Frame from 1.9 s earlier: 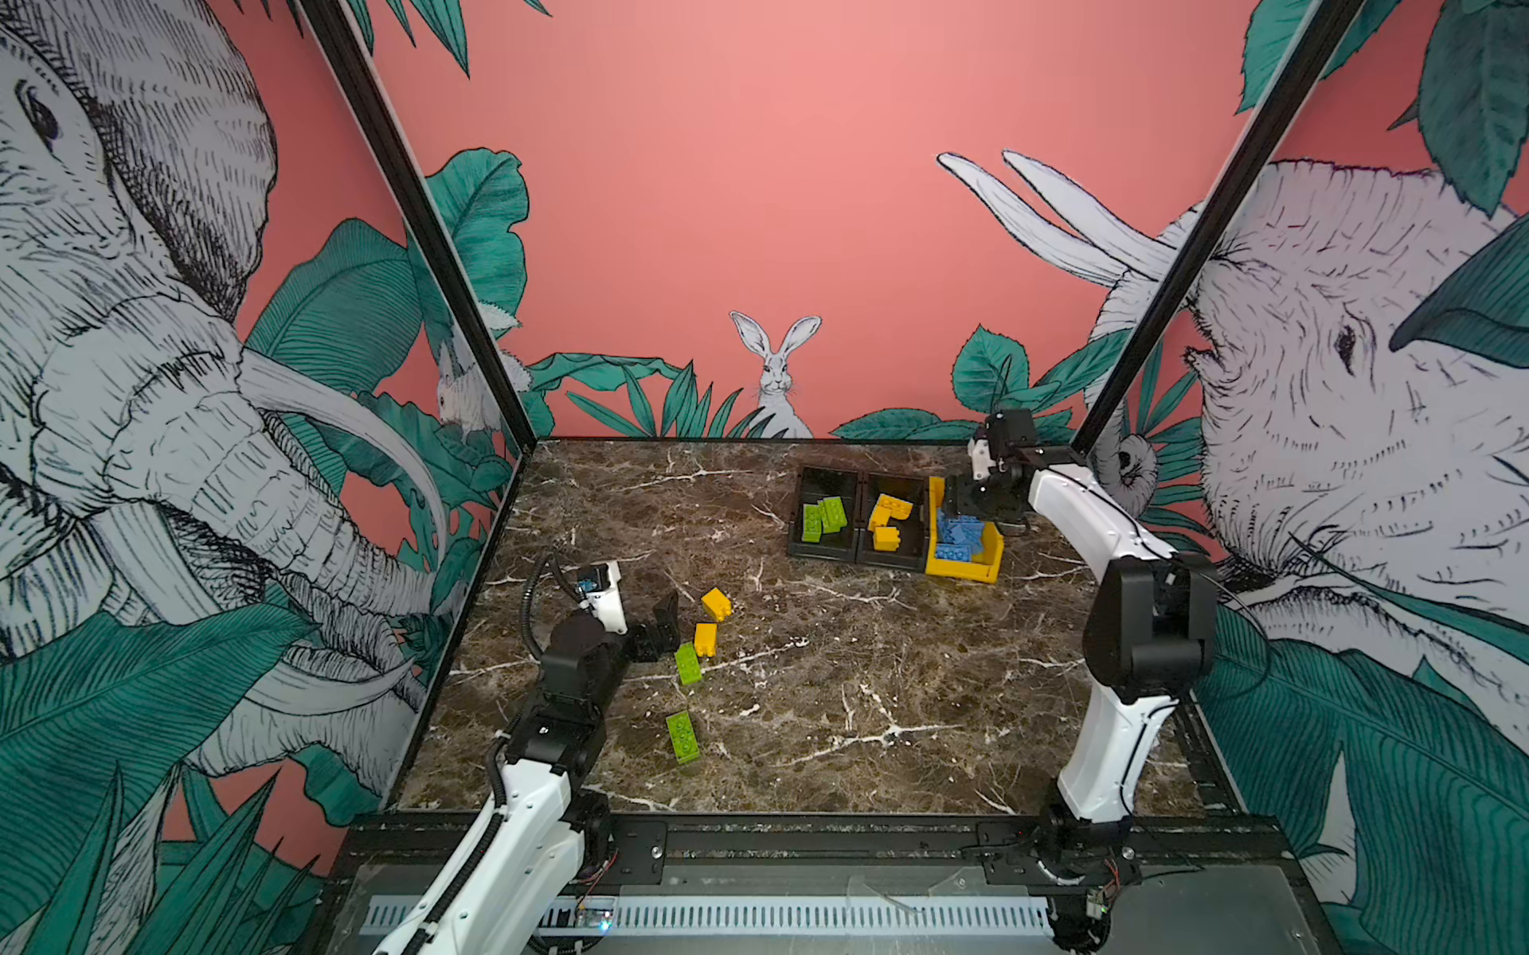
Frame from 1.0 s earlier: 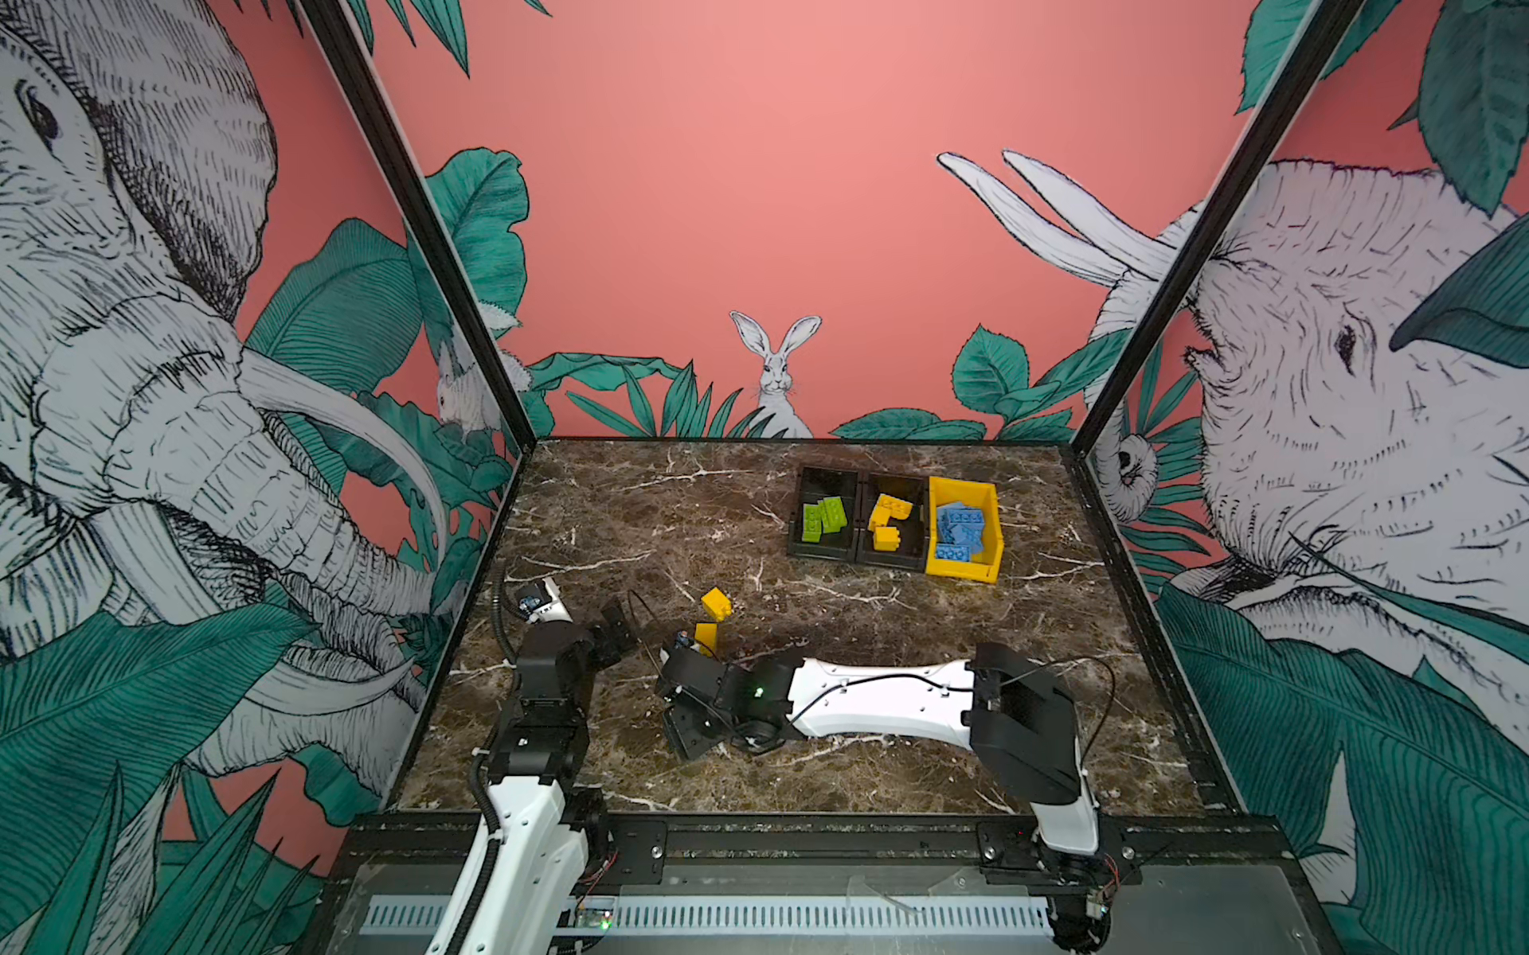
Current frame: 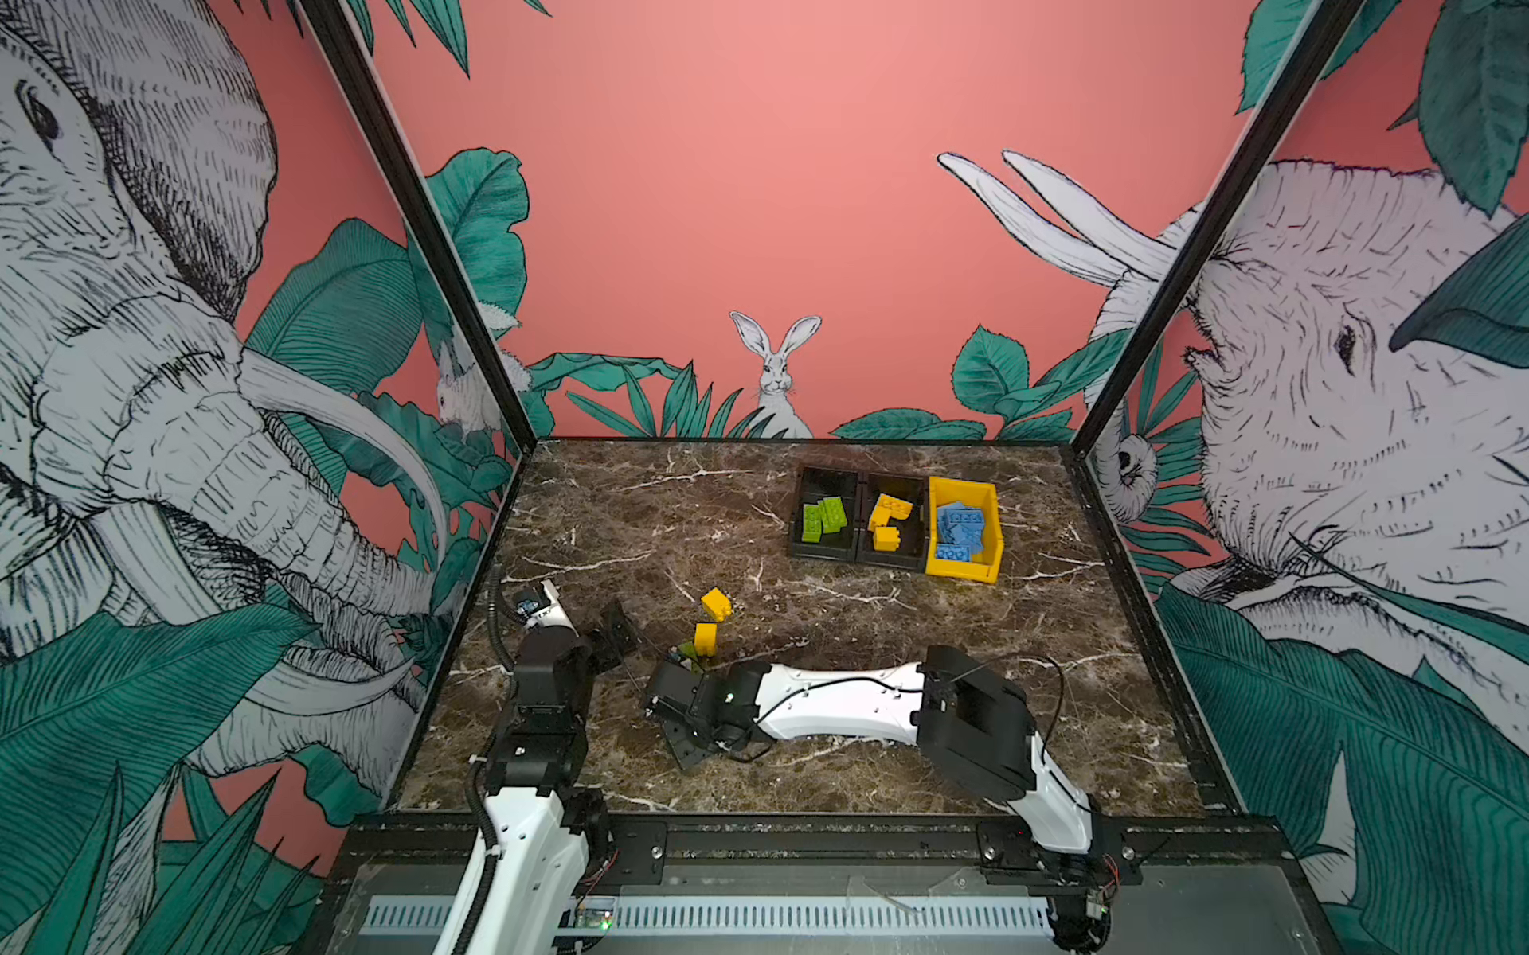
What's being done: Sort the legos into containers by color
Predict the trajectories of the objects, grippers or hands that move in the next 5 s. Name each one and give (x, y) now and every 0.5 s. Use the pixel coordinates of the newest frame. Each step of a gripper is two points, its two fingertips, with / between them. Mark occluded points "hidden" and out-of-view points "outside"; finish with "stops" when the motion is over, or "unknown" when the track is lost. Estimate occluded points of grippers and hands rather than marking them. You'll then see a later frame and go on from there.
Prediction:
yellow lego brick: (705, 640) (705, 640) (705, 640) (705, 640) hidden hidden hidden hidden hidden hidden (886, 518)
robot's left gripper: (560, 630)/(616, 603) (572, 625)/(628, 602) (615, 613)/(666, 599) (640, 599)/(692, 597) (680, 624)/(730, 635) (690, 640)/(728, 651) (696, 640)/(724, 648) (710, 624)/(727, 628) (837, 523)/(853, 530) (890, 510)/(904, 518) (872, 491)/(906, 513)
robot's right gripper: (677, 740)/(692, 731) (745, 626)/(760, 621) (815, 512)/(828, 510) (809, 494)/(840, 490) (892, 534)/(933, 527) (960, 601)/(1012, 595) (972, 636)/(1026, 634) (967, 658)/(1021, 657) (958, 664)/(1010, 662) stops

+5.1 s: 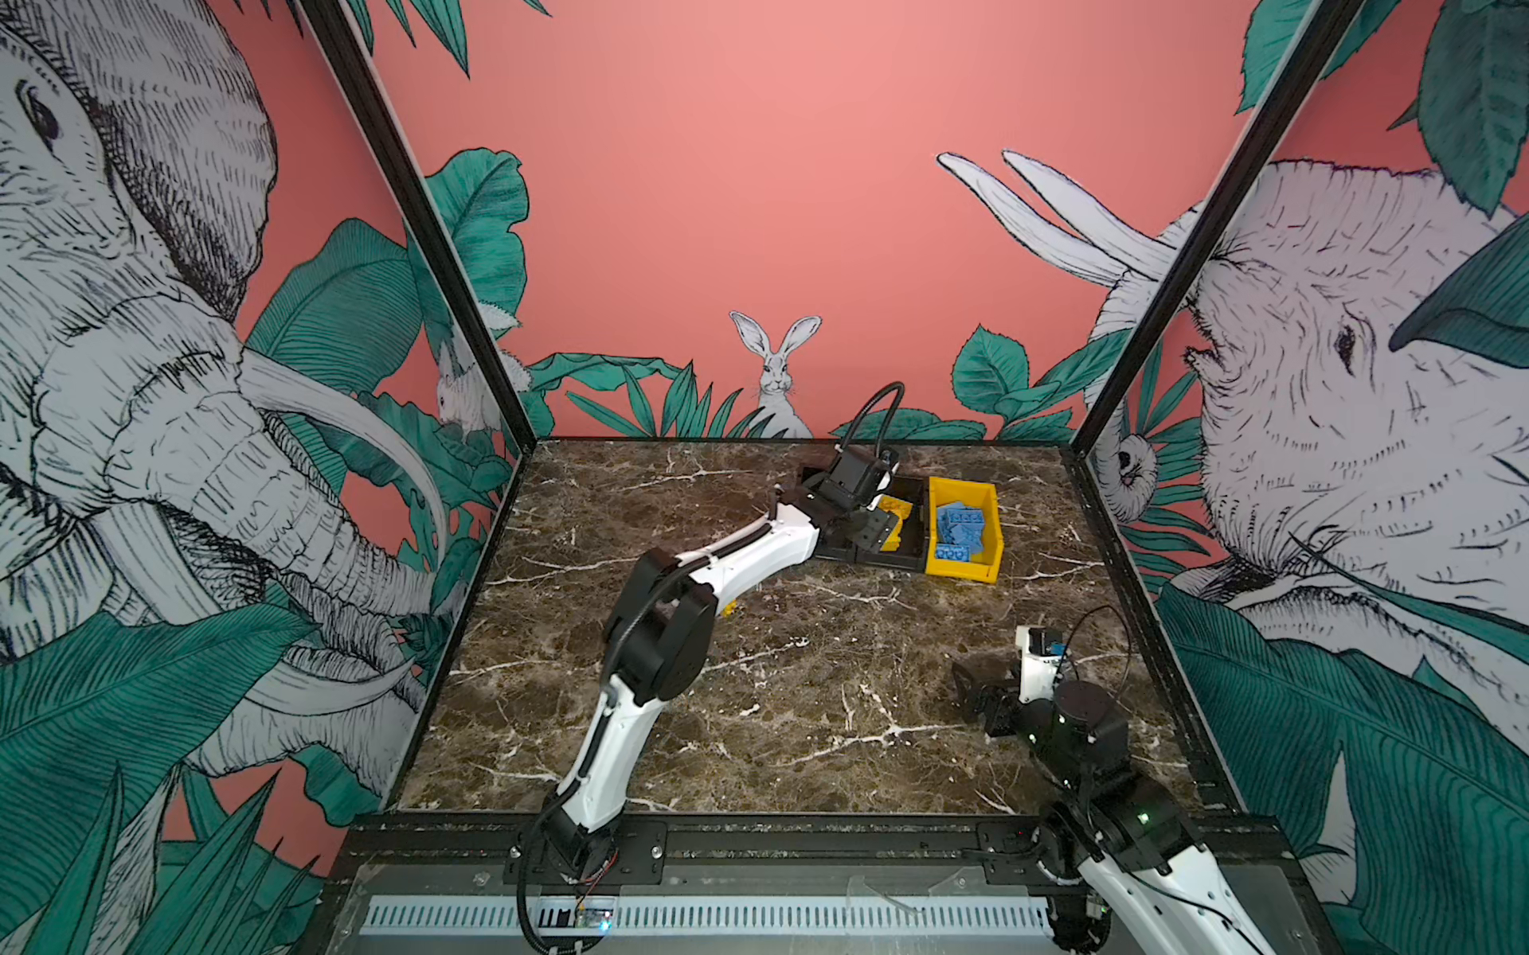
yellow lego brick: (717, 604) hidden (717, 604) hidden hidden hidden hidden hidden hidden (896, 497) (896, 497)
robot's left gripper: (851, 497)/(887, 521) (744, 549)/(793, 574) (720, 575)/(764, 597) (706, 584)/(749, 602) (712, 595)/(743, 607) (718, 594)/(739, 603) (786, 542)/(807, 553) (869, 476)/(888, 487) (894, 462)/(914, 475) (863, 473)/(895, 492) (714, 568)/(759, 577)

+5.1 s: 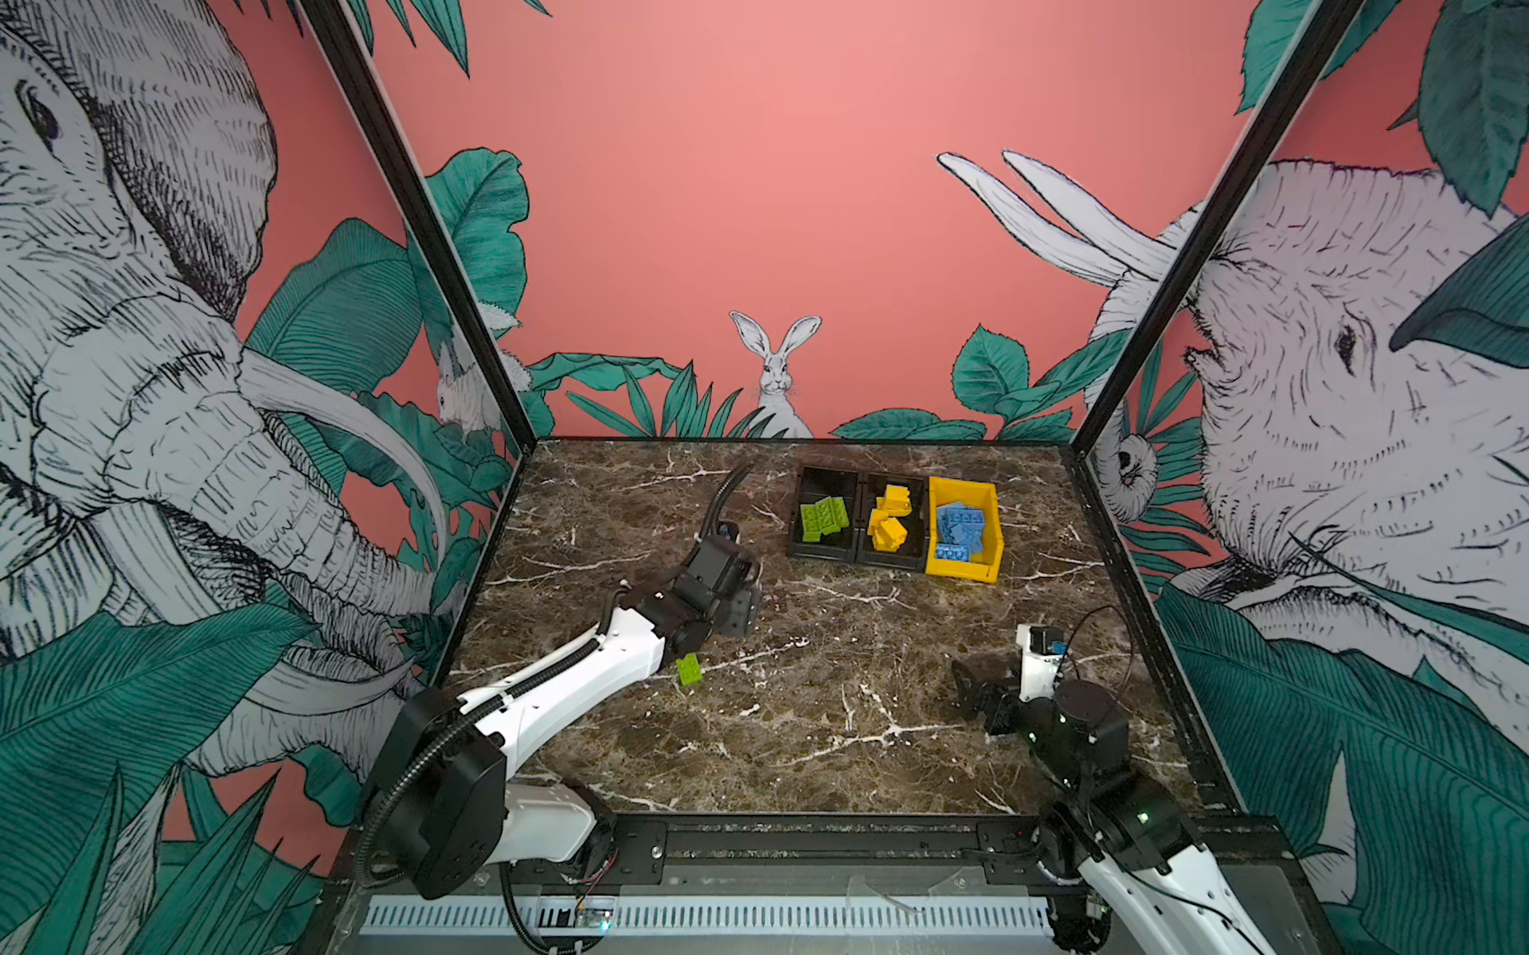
green lego brick: (688, 664) hidden hidden hidden hidden hidden hidden hidden (822, 494) stops
robot's left gripper: (704, 591)/(748, 600) (667, 651)/(711, 652) (663, 669)/(702, 667) (687, 652)/(707, 651) (691, 644)/(708, 644) (758, 551)/(774, 554) (823, 479)/(837, 484) (806, 467)/(843, 481) (676, 501)/(735, 515) (543, 591)/(606, 582) (584, 577)/(640, 577)
robot's right gripper: (954, 662)/(1005, 658) (954, 662)/(1005, 658) (954, 662)/(1005, 658) (954, 662)/(1005, 658) (954, 662)/(1005, 658) (954, 662)/(1005, 658) (954, 662)/(1005, 658) (954, 662)/(1006, 658) (973, 635)/(1033, 640) (1002, 580)/(1061, 590) (982, 579)/(1037, 580)

